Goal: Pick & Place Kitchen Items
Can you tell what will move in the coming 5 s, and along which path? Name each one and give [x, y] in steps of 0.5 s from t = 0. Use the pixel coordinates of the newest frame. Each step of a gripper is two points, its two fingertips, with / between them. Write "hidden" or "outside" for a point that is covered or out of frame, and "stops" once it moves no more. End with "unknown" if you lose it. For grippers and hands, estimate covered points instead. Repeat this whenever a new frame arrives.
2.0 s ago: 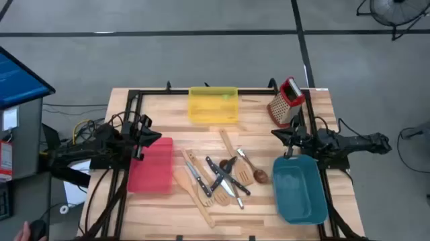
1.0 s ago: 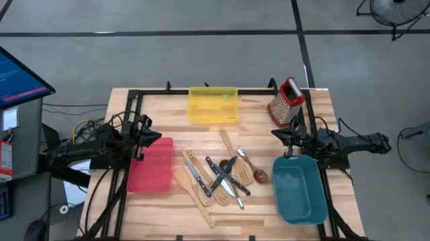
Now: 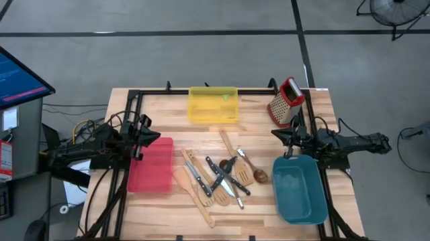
dark wooden spoon with metal tip: [253, 166] [253, 166] [253, 166] [253, 166] [253, 166] [253, 166] [253, 166] [254, 166] [255, 165] [254, 160] [242, 143]
robot's left gripper: [161, 135]/[161, 135] [160, 134]/[160, 135] [160, 132]/[160, 132] [165, 133]/[165, 135] [169, 134]/[167, 141] stops
robot's right gripper: [271, 131]/[271, 130] [271, 132]/[271, 131] [275, 122]/[275, 122] [283, 110]/[286, 103] [254, 119]/[263, 110] [245, 147]/[252, 138] [245, 158]/[251, 149] [246, 162]/[252, 153] [246, 162]/[251, 156] [249, 157]/[250, 155] [237, 140]/[238, 139]

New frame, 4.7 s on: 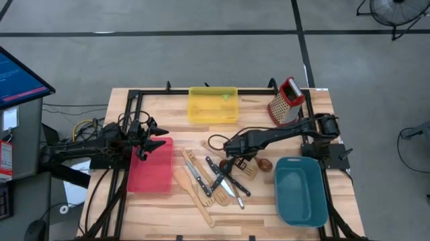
dark wooden spoon with metal tip: [254, 158] [233, 134] [212, 109] [213, 97] [218, 87] [224, 77] [221, 88] [217, 98] [215, 107] stops
robot's right gripper: [248, 152]/[249, 150] [226, 130]/[228, 128] [207, 103]/[208, 101] [208, 113]/[207, 109] [202, 94]/[203, 91] [221, 73]/[223, 72] [204, 85]/[205, 84] [207, 97]/[208, 95] [208, 100]/[209, 98] stops

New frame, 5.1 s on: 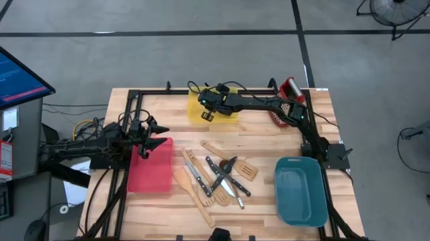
robot's right gripper: [210, 101]/[212, 98] [208, 102]/[212, 96] [220, 127]/[225, 117] [229, 165]/[233, 155] [229, 177]/[232, 168] [230, 181]/[234, 171] [231, 180]/[232, 176] [229, 177]/[231, 173] [237, 175]/[238, 172] [245, 184]/[246, 174] [244, 182]/[244, 179]

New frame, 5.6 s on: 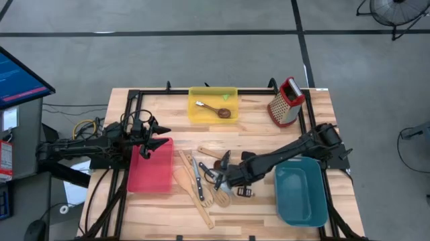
slim black-handled knife: [232, 176] [230, 160] [228, 144] [237, 155] [245, 155] [257, 141] [276, 156] [286, 170] [289, 180] [292, 189] [293, 195]
robot's right gripper: [241, 176]/[242, 173] [229, 159]/[230, 155] [226, 151]/[226, 146] [242, 171]/[240, 166] [239, 154]/[239, 149] [258, 153]/[260, 151] [279, 173]/[282, 171] [294, 184]/[298, 183] [295, 191]/[299, 190] [298, 198]/[302, 196] [296, 201]/[300, 199]

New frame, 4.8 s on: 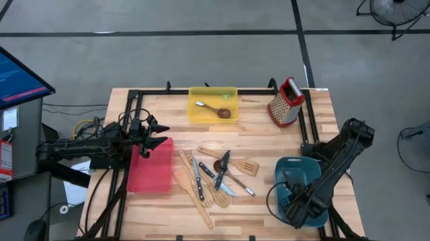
robot's left gripper: [170, 129]/[168, 137] [170, 129]/[168, 137] [170, 129]/[168, 137] [170, 129]/[168, 137] [170, 128]/[168, 137] [170, 128]/[168, 136] [169, 128]/[168, 137] [174, 132]/[170, 142] [186, 145]/[181, 156] [198, 143]/[198, 154] [203, 150]/[201, 162]
robot's right gripper: [296, 200]/[300, 198] [295, 203]/[298, 201] [296, 204]/[299, 203] [294, 204]/[298, 202] [294, 204]/[299, 202] [289, 205]/[298, 201] [276, 201]/[282, 196] [259, 186]/[262, 180] [246, 172]/[249, 165] stops

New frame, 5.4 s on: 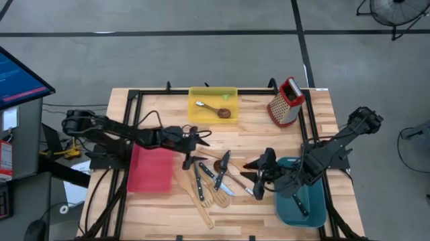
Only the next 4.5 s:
robot's left gripper: [210, 147]/[208, 159] [210, 146]/[208, 157] [215, 143]/[213, 155] [218, 147]/[215, 158] [213, 143]/[211, 154] [207, 135]/[206, 147] [210, 143]/[207, 154] [211, 149]/[208, 159] stops

